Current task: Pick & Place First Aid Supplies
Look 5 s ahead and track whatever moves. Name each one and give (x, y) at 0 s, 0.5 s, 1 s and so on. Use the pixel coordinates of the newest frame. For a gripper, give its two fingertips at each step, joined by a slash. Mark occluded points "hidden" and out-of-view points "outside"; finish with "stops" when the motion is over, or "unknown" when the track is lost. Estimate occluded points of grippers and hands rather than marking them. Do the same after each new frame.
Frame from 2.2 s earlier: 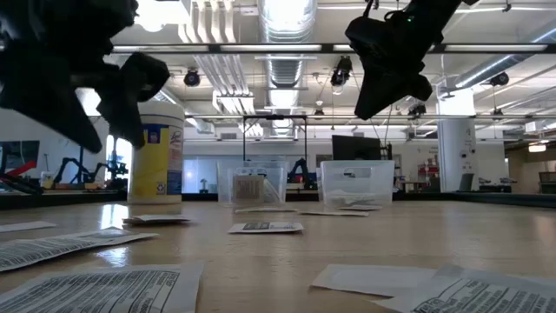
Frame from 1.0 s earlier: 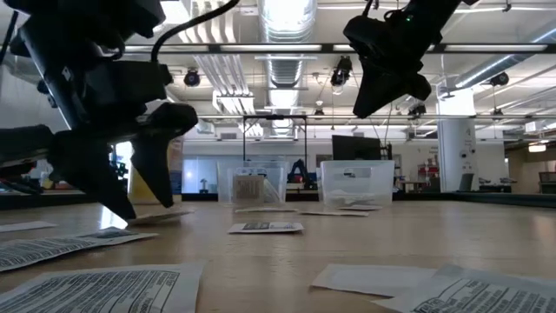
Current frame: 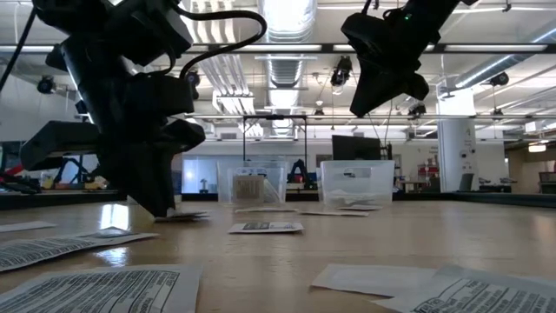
small white first aid packet: (183, 214) (203, 169) (228, 123) (242, 116) (248, 133) (243, 153) (241, 170) (241, 190) stops
robot's left gripper: (165, 221)/(161, 222) (165, 197)/(165, 197) (219, 126)/(219, 126) (234, 119)/(234, 119) (240, 138)/(240, 138) (237, 155)/(237, 155) (235, 165)/(235, 165) (231, 160)/(239, 160) (232, 123)/(239, 119) (206, 118)/(207, 114) (160, 116)/(149, 107)
robot's right gripper: (353, 113)/(357, 115) (354, 113)/(357, 115) (352, 105)/(355, 108) (353, 85)/(355, 89) (352, 77)/(355, 82) (358, 95)/(361, 99) (356, 100)/(359, 104) (357, 105)/(360, 110) (358, 106)/(360, 110) (357, 104)/(362, 112) (365, 103)/(366, 111)

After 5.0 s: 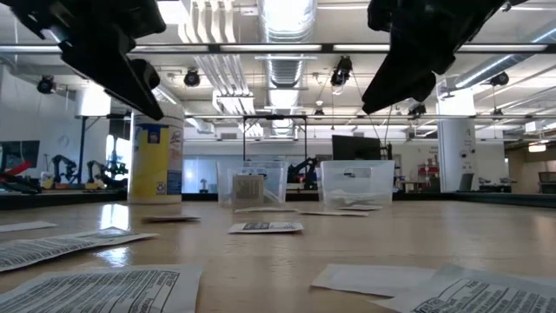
flat white bandage packet: (334, 213) (334, 213) (334, 213) (334, 213) (334, 213) (335, 213) (341, 209) (347, 199) (349, 170) (350, 138) (352, 105)
robot's left gripper: (160, 116)/(149, 107) (126, 131)/(111, 120) (127, 130)/(111, 120) (127, 130)/(111, 120) (121, 141)/(105, 132) (118, 147)/(103, 138) stops
robot's right gripper: (365, 103)/(366, 111) (383, 101)/(375, 109) (346, 147)/(344, 145) (353, 196)/(352, 191) (355, 210)/(355, 204) (360, 218)/(361, 213) (365, 222)/(366, 221) (364, 208)/(364, 208) (358, 155)/(358, 155) (349, 87)/(349, 87) (357, 103)/(357, 103)

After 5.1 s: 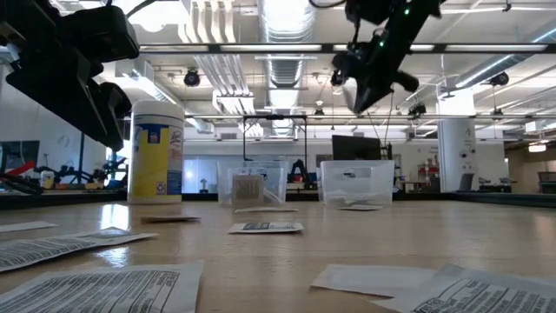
flat white bandage packet: (352, 98) (354, 124) (356, 150) (358, 170) (358, 154) (358, 156) (357, 197) stops
small printed first aid packet: (171, 219) (171, 219) (171, 219) (171, 219) (171, 219) (171, 219) (171, 219) (171, 219) (171, 219) (173, 217) (180, 199)
robot's left gripper: (118, 146)/(103, 138) (118, 147)/(103, 138) (118, 146)/(103, 138) (118, 147)/(103, 138) (109, 148)/(93, 137) (108, 144)/(91, 134) (147, 156)/(123, 154) (159, 190)/(142, 195) (159, 215)/(145, 226) (151, 243)/(146, 248) (151, 237)/(151, 237)
robot's right gripper: (356, 114)/(356, 114) (355, 160)/(355, 160) (356, 169)/(356, 169) (358, 169)/(363, 170) (357, 142)/(364, 143) (352, 117)/(357, 118) (352, 110)/(357, 111) stops

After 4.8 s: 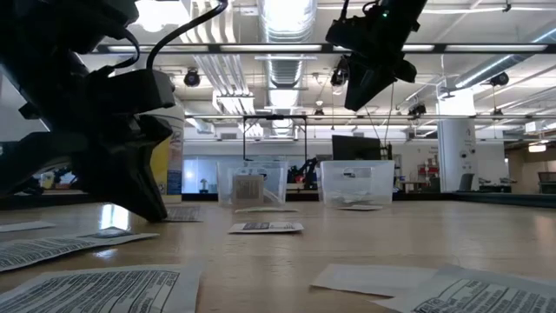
small printed first aid packet: (175, 214) (186, 178) (199, 140) (211, 167) (219, 203) (222, 208) (222, 208) (223, 208) (223, 209) (196, 211) (185, 212)
robot's left gripper: (145, 254)/(145, 254) (162, 184)/(162, 184) (184, 122)/(184, 122) (221, 100)/(221, 100) (234, 113)/(234, 113) (218, 109)/(218, 109) (206, 160)/(204, 164) (213, 185)/(216, 193) (210, 204)/(212, 210) (184, 190)/(180, 192) (190, 173)/(184, 180)
robot's right gripper: (349, 109)/(353, 110) (349, 109)/(353, 110) (349, 107)/(353, 108) (351, 99)/(355, 101) (354, 89)/(358, 91) (359, 90)/(362, 93) (362, 105)/(365, 108) stops

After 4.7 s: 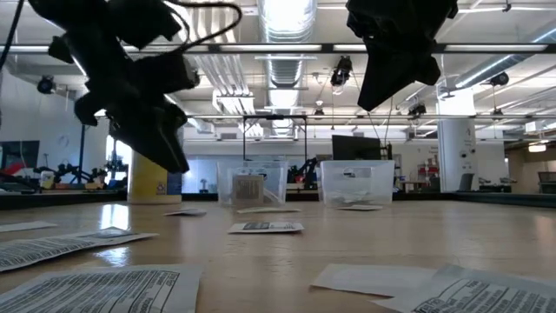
small printed first aid packet: (185, 212) (185, 212) (185, 212) (185, 212) (185, 207) (185, 202) (185, 198) stops
robot's left gripper: (184, 171)/(177, 172) (202, 182)/(196, 189) (201, 202)/(196, 212) (195, 206)/(190, 217) (188, 210)/(187, 213) (191, 198)/(191, 198) (192, 188)/(192, 188) (192, 179)/(192, 179) stops
robot's right gripper: (362, 106)/(366, 109) (362, 106)/(365, 108) (361, 105)/(364, 108) (360, 105)/(363, 107) (358, 104)/(362, 106) (356, 102)/(360, 105) (334, 98)/(337, 101) (299, 125)/(301, 127) (258, 158)/(263, 156) (221, 192)/(228, 185) (202, 183)/(210, 177)

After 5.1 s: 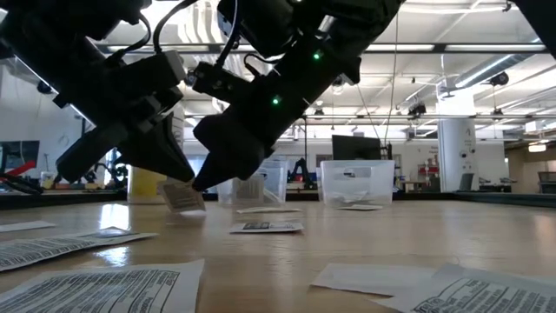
small printed first aid packet: (182, 196) (186, 202) (187, 213) (187, 213) (188, 213) (189, 214) (192, 213) (191, 211) (211, 176) (246, 123) (248, 143)
robot's left gripper: (189, 178)/(189, 178) (196, 171)/(196, 171) (169, 179)/(169, 179) (172, 172)/(165, 178) (184, 198)/(173, 210) (184, 223)/(174, 234) (172, 250)/(163, 259) (177, 235)/(175, 237) (216, 163)/(216, 163) (245, 122)/(245, 122) (250, 141)/(250, 141)
robot's right gripper: (198, 185)/(206, 179) (197, 184)/(201, 181) (229, 203)/(234, 198) (283, 158)/(286, 155) (309, 143)/(313, 142) (311, 145)/(315, 145) (311, 142)/(314, 142) (312, 141)/(314, 141) (321, 136)/(322, 137) (338, 128)/(338, 129) (340, 127)/(340, 128)

